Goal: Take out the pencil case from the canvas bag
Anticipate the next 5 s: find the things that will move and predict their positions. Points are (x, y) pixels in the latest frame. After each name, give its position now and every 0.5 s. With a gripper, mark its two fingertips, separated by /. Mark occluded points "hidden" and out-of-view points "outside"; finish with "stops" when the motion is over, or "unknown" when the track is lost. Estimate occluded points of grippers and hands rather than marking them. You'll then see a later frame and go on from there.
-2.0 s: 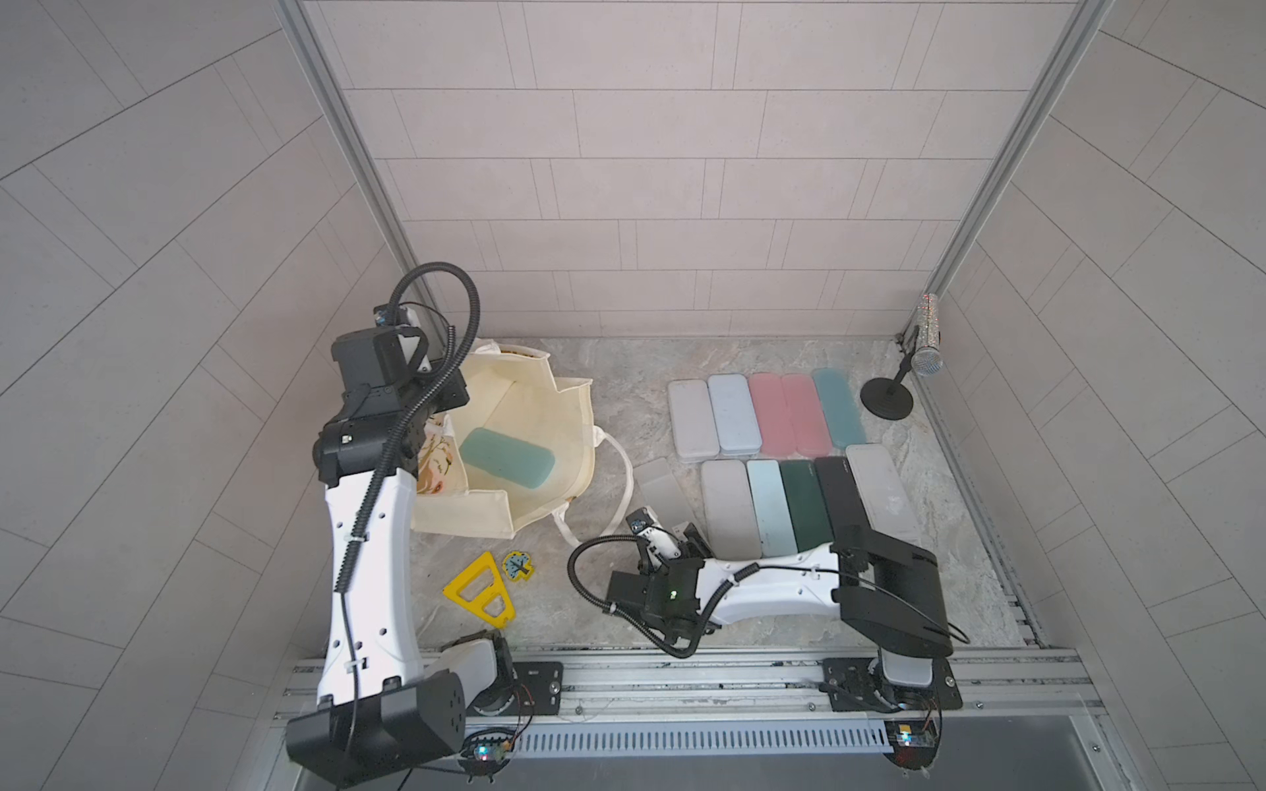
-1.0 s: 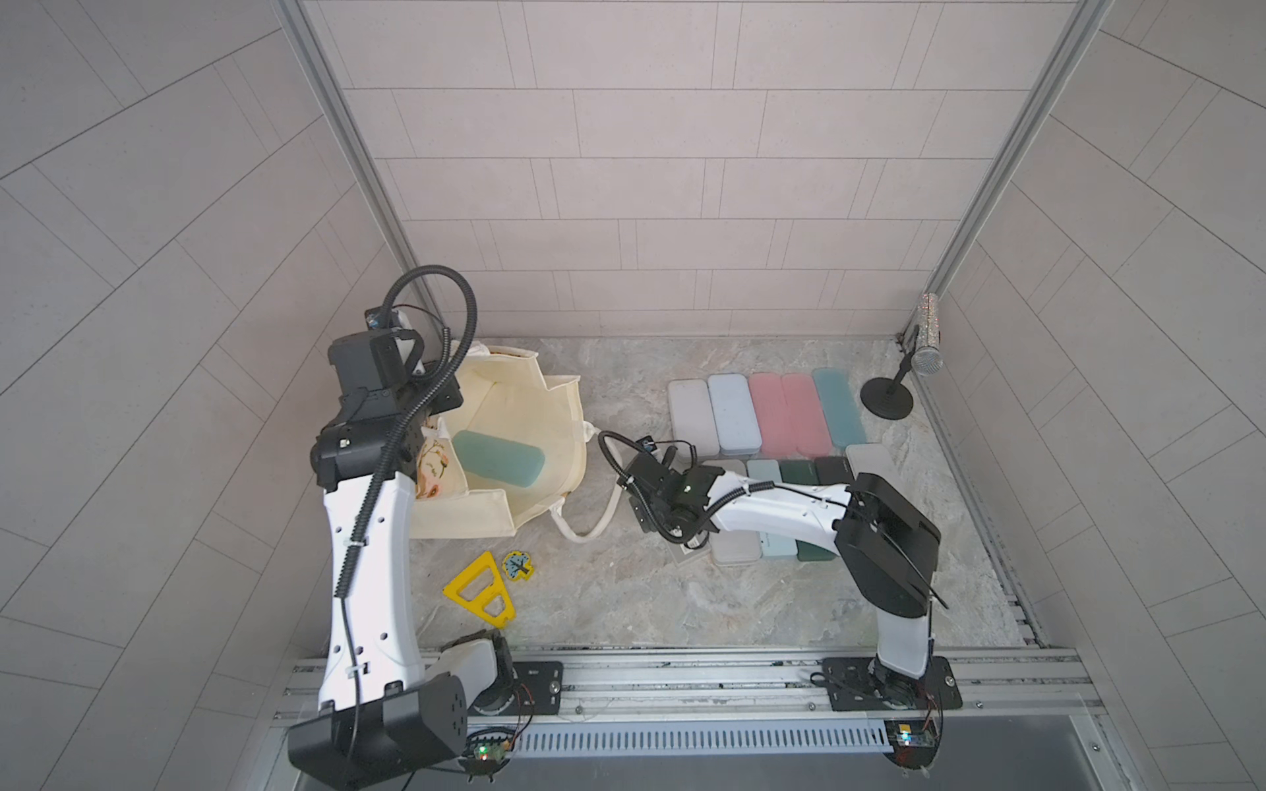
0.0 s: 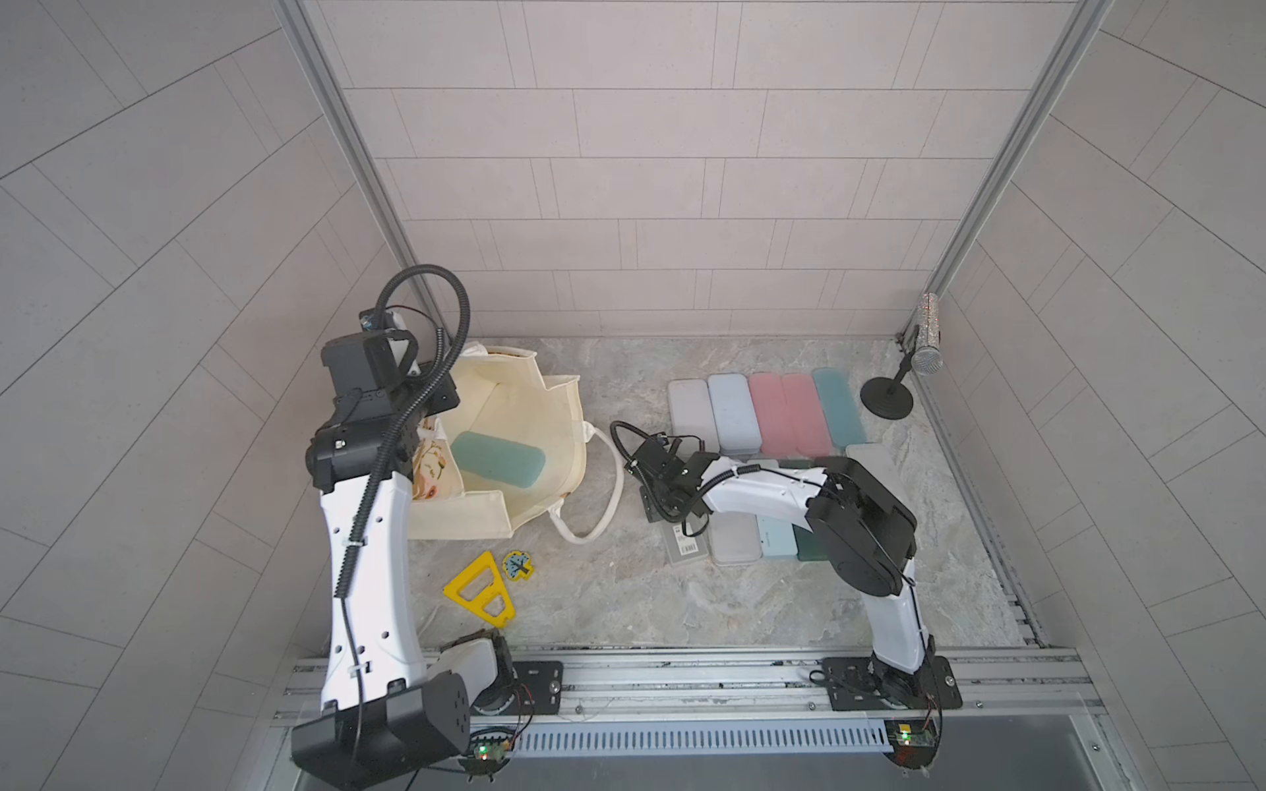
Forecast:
cream canvas bag: (491, 445) (493, 444) (498, 441) (534, 419) (556, 457) stops
teal pencil case: (498, 459) (501, 457) (506, 453) (548, 431) (548, 467) (551, 471) stops
left gripper: (439, 401)/(443, 407) (441, 401)/(445, 407) (449, 395)/(453, 401) (487, 364)/(491, 370) (538, 395)/(542, 401) (543, 400)/(547, 406) stops
right gripper: (653, 516)/(661, 504) (657, 516)/(665, 504) (659, 502)/(665, 490) (712, 518)/(708, 481) (675, 510)/(698, 488) (582, 534)/(605, 509) (554, 522)/(572, 501) (547, 517)/(563, 497) (552, 515)/(566, 497) (560, 509)/(572, 493) (563, 511)/(575, 495)

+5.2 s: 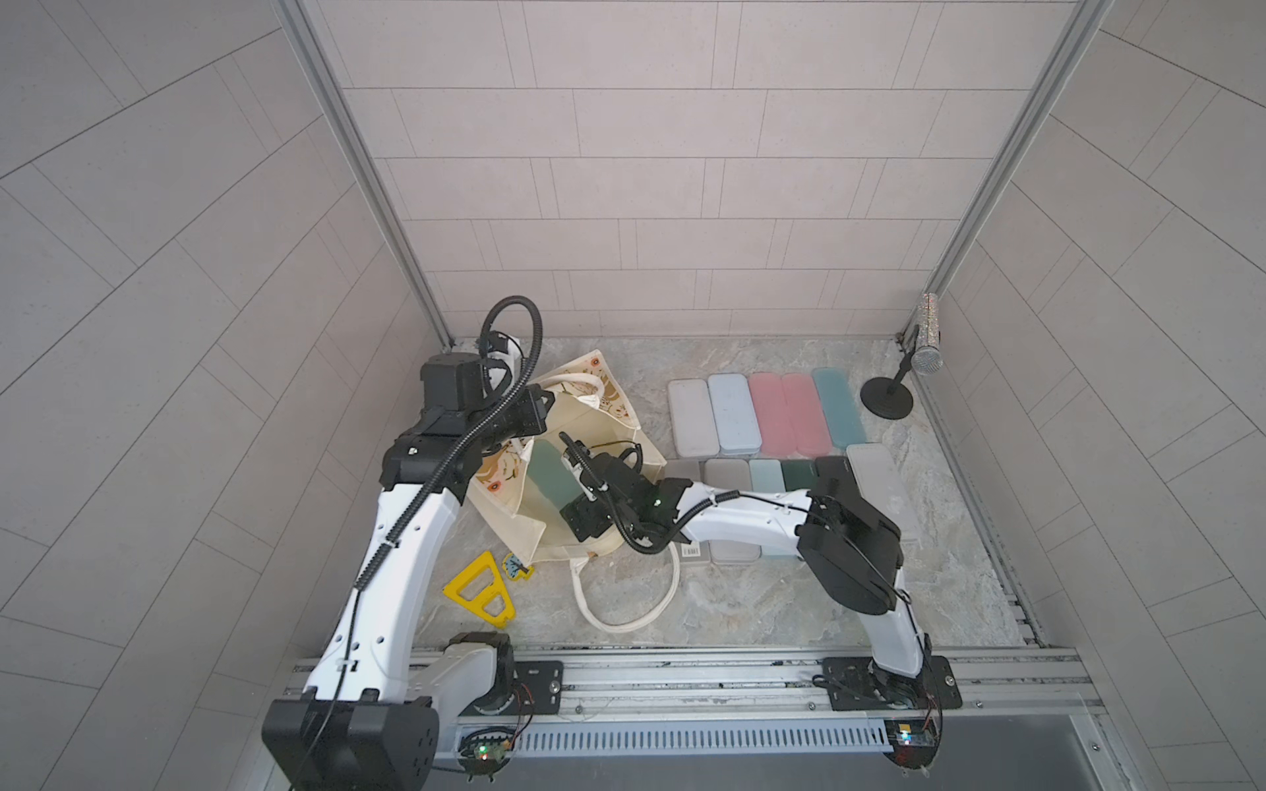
cream canvas bag: (562, 463) (560, 463) (560, 463) (560, 462) (560, 461) (538, 443) (512, 429) (490, 424) stops
teal pencil case: (556, 477) (552, 477) (553, 477) (561, 483) (586, 496) (636, 489) (681, 471) (676, 422) (646, 401) stops
left gripper: (548, 397)/(552, 403) (548, 397)/(552, 403) (548, 397)/(552, 403) (548, 397)/(552, 403) (544, 395)/(548, 401) (511, 390)/(515, 396) (475, 385)/(479, 391) (441, 384)/(445, 390) stops
right gripper: (564, 512)/(576, 496) (552, 507)/(565, 492) (557, 506)/(569, 492) (570, 511)/(581, 498) (605, 528)/(615, 514) (655, 532)/(667, 514) (695, 524)/(709, 504) (677, 468)/(690, 455) (639, 435)/(653, 428) stops

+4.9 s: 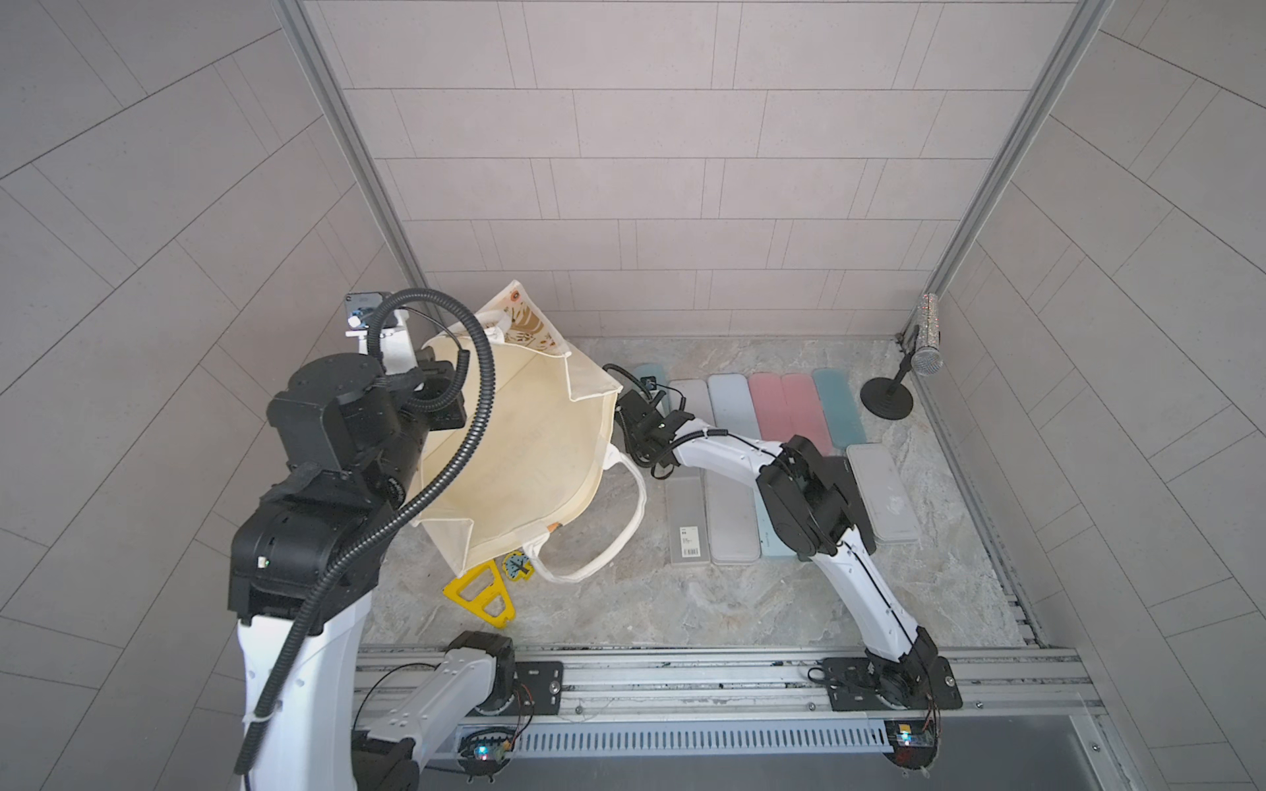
cream canvas bag: (498, 429) (494, 433) (498, 433) (510, 448) (523, 461) (522, 459) (527, 453) (531, 448) (539, 430) (546, 408) (568, 386)
left gripper: (443, 388)/(447, 394) (443, 388)/(447, 394) (447, 390)/(451, 395) (462, 396)/(466, 402) (481, 401)/(485, 407) (488, 397)/(492, 402) (491, 394)/(495, 400) (494, 392)/(498, 398) (494, 384)/(497, 390) (491, 364)/(495, 370) (506, 347)/(510, 353)
right gripper: (637, 433)/(653, 427) (635, 439)/(651, 431) (645, 439)/(645, 415) (682, 481)/(669, 448) (692, 519)/(671, 475) (673, 521)/(656, 479) (651, 499)/(639, 472) (628, 478)/(621, 464) (624, 436)/(621, 428) (617, 384)/(614, 376) (622, 339)/(620, 331)

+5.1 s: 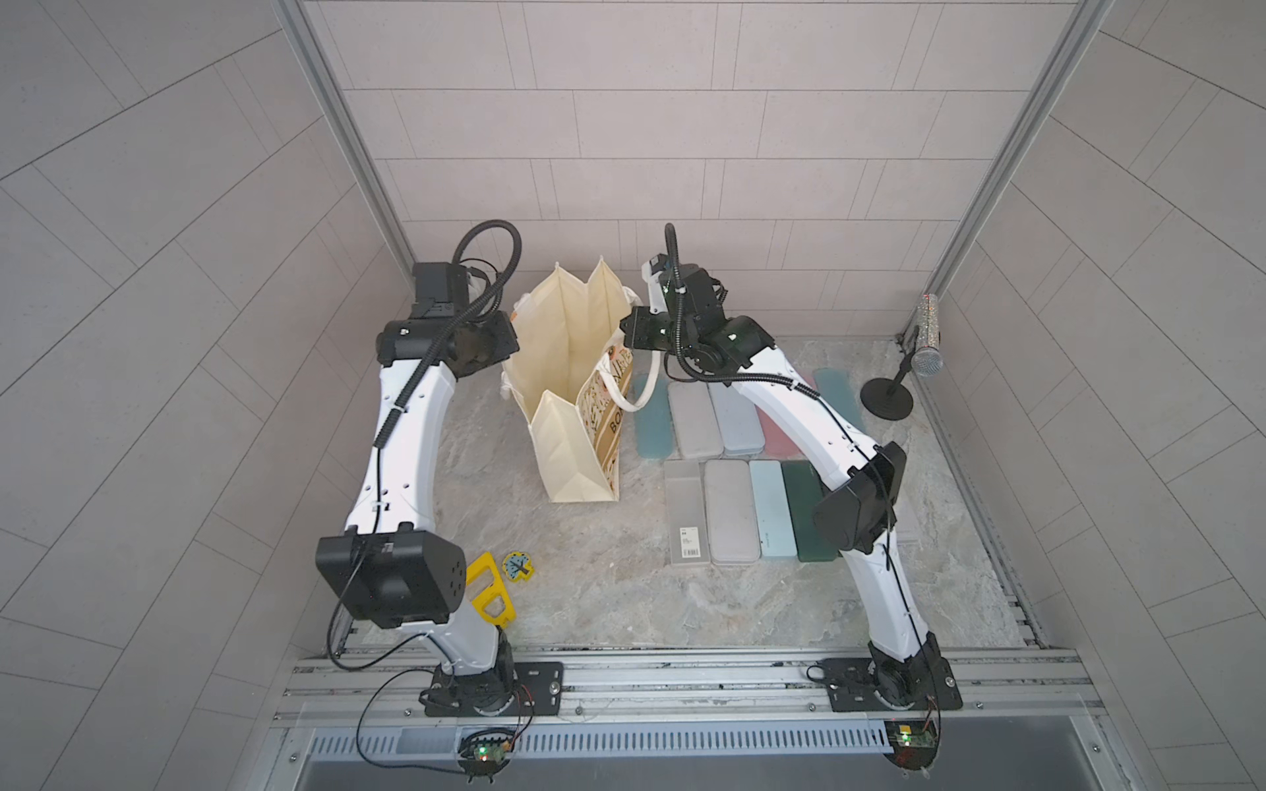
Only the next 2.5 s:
left gripper: (510, 344)/(514, 350) (516, 314)/(531, 335) (477, 325)/(499, 358) (472, 396)/(499, 426) (501, 451)/(536, 473) (508, 450)/(547, 469)
right gripper: (623, 330)/(621, 322) (621, 329)/(618, 314) (695, 349)/(686, 321) (787, 411)/(790, 383) (821, 461)/(843, 440) (815, 463)/(842, 446)

